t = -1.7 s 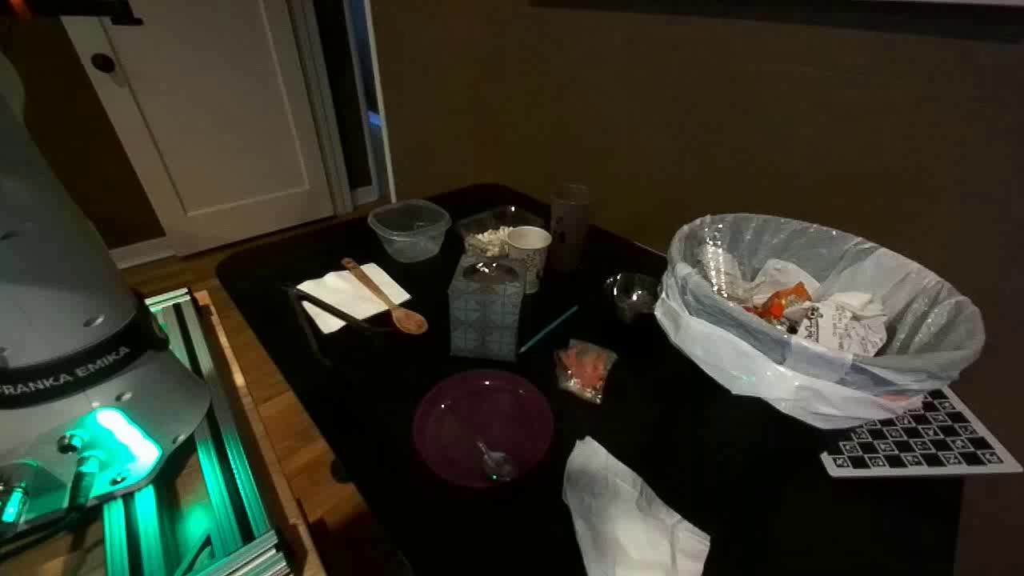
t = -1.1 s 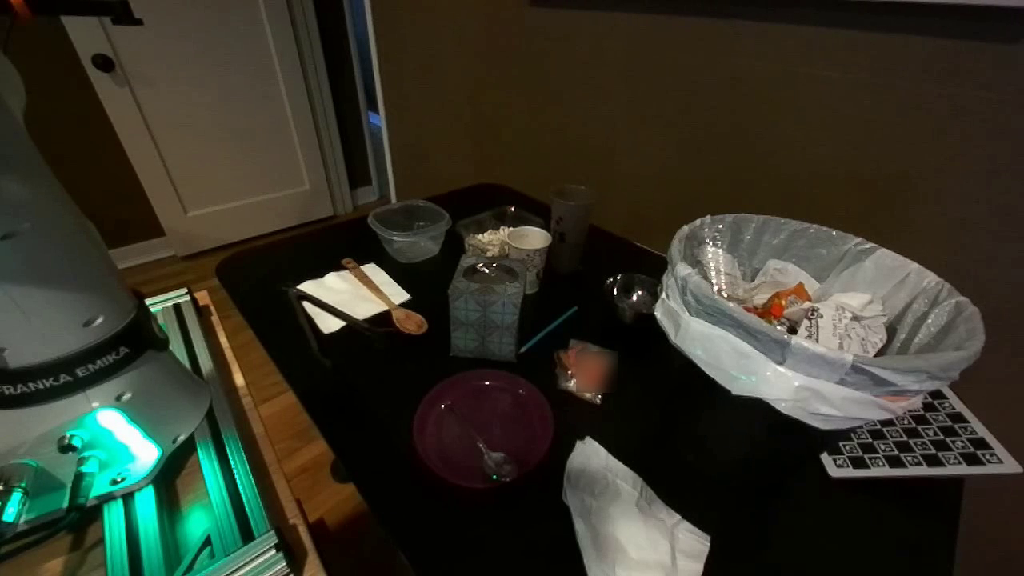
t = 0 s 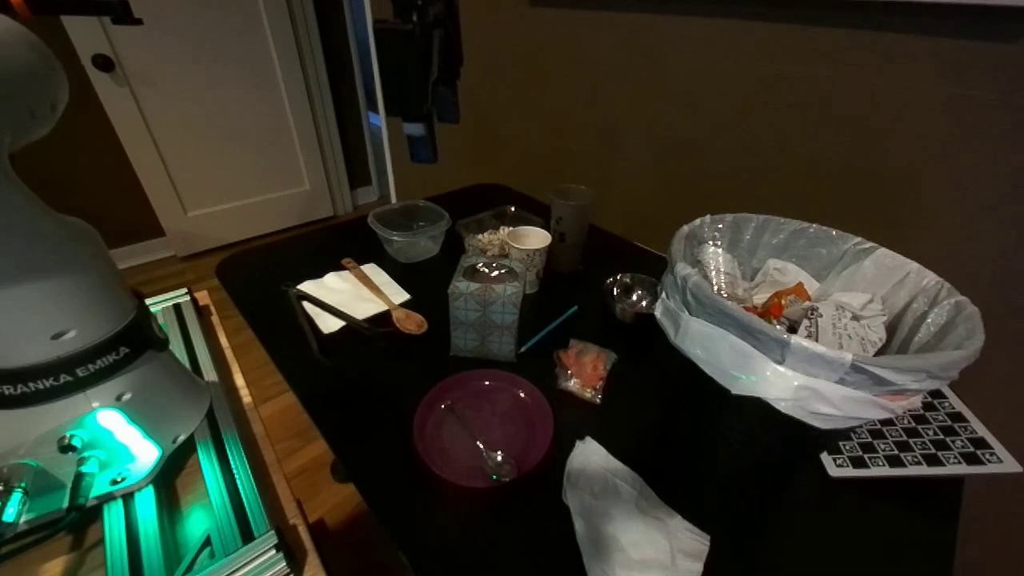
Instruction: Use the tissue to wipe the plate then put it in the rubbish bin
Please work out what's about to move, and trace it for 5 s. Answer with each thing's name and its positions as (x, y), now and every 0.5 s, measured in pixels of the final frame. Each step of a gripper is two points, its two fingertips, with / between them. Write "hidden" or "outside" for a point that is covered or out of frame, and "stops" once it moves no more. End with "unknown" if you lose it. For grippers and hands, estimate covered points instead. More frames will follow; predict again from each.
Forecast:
gripper: (428, 163)/(450, 128) (432, 185)/(457, 148) (496, 218)/(490, 187) (548, 307)/(524, 262) (547, 376)/(524, 320) (555, 389)/(528, 333) (593, 462)/(556, 400) (618, 513)/(585, 442) (627, 550)/(597, 474) (618, 562)/(597, 497) (619, 551)/(612, 530)

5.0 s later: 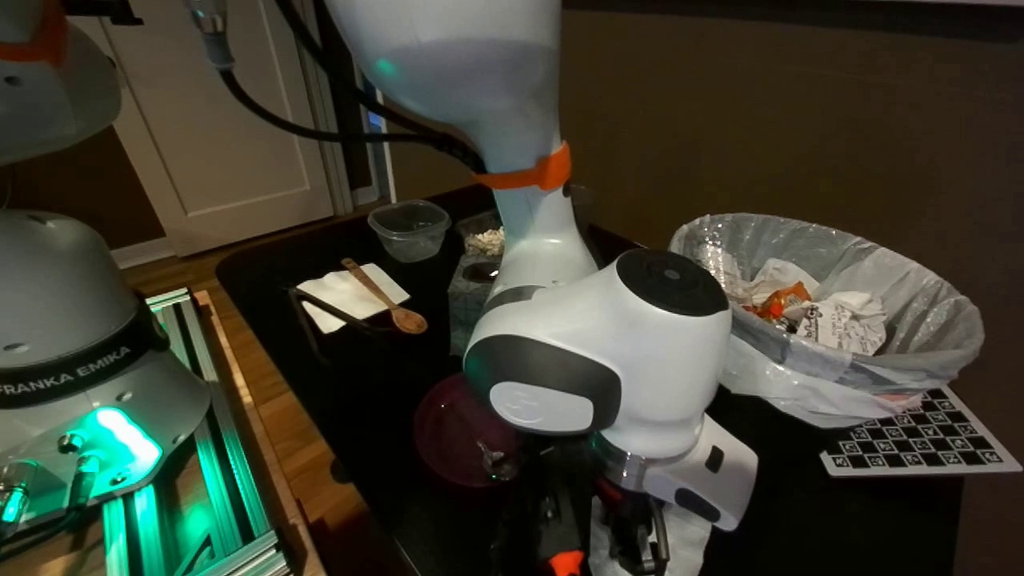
white tissue: (634, 526) (636, 541) (638, 556) (639, 565) (637, 563) (635, 560) (624, 542) (614, 532) (626, 555) (629, 567) (622, 565)
gripper: (619, 551)/(612, 530) (625, 573)/(625, 571) outside (635, 569)/(635, 566) (585, 512)/(585, 511) (584, 537)/(584, 535) (602, 556)/(602, 554) (580, 512)/(579, 510) outside (587, 547)/(587, 545) (585, 532)/(584, 530)

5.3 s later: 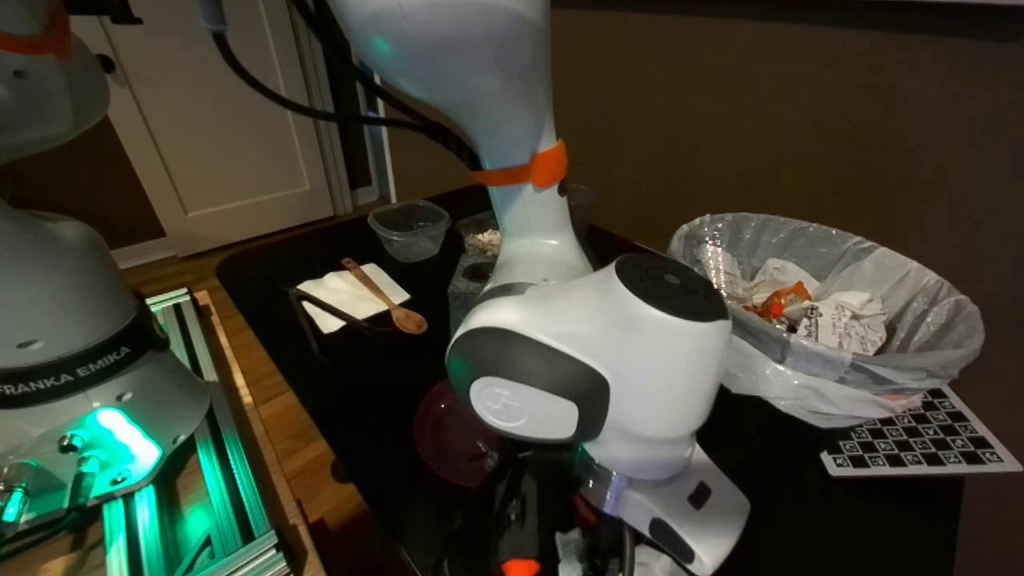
white tissue: (618, 563) (608, 571) (562, 568) (565, 495) (647, 281) (703, 34) (823, 10) (879, 83) (733, 389) (665, 473) (610, 525)
gripper: outside/(590, 574) outside (538, 561)/(538, 559) (527, 475)/(527, 472) (605, 252)/(604, 251) outside outside outside outside outside (784, 75)/(709, 46)

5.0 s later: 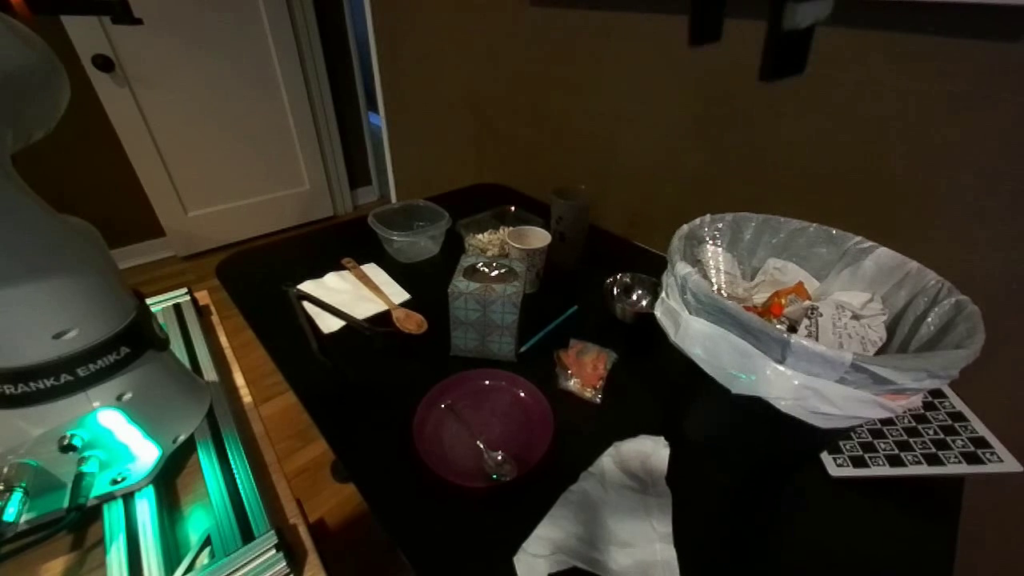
white tissue: (610, 525) (610, 525) (610, 525) (610, 525) (610, 525) (603, 524) (575, 524) (559, 498) (608, 355) (696, 98) (756, 9)
gripper: (784, 75)/(709, 46) (603, 389)/(562, 316) (600, 496)/(560, 425) (631, 505)/(593, 440) (642, 512)/(606, 451) (628, 522)/(607, 486) (588, 500)/(587, 498) (564, 469)/(564, 468) (623, 332)/(622, 331) (718, 15)/(717, 15) outside

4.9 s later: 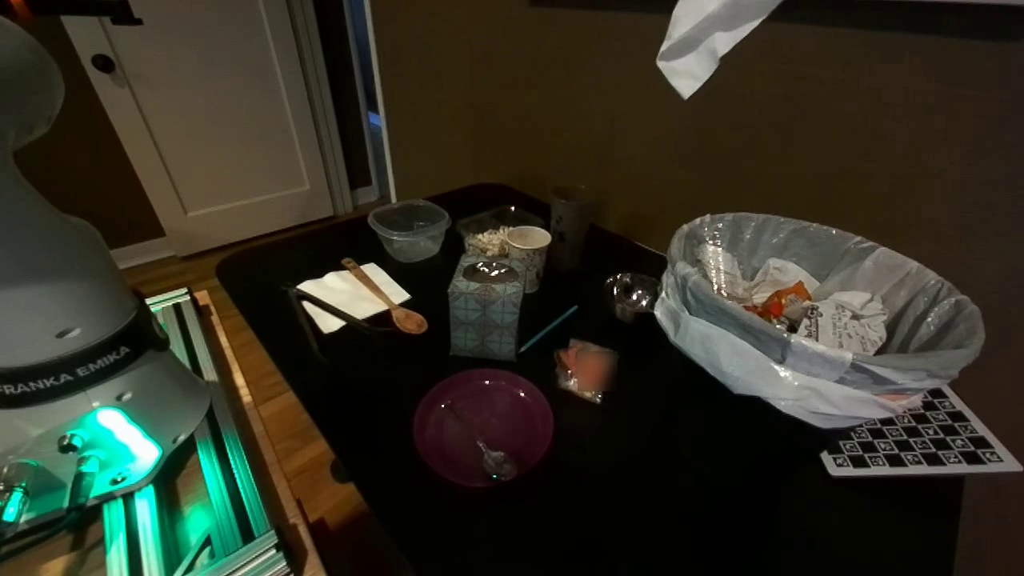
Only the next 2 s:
white tissue: (739, 8) (801, 11) (817, 11) (855, 61) (816, 208)
gripper: outside outside outside outside (933, 8)/(875, 12)

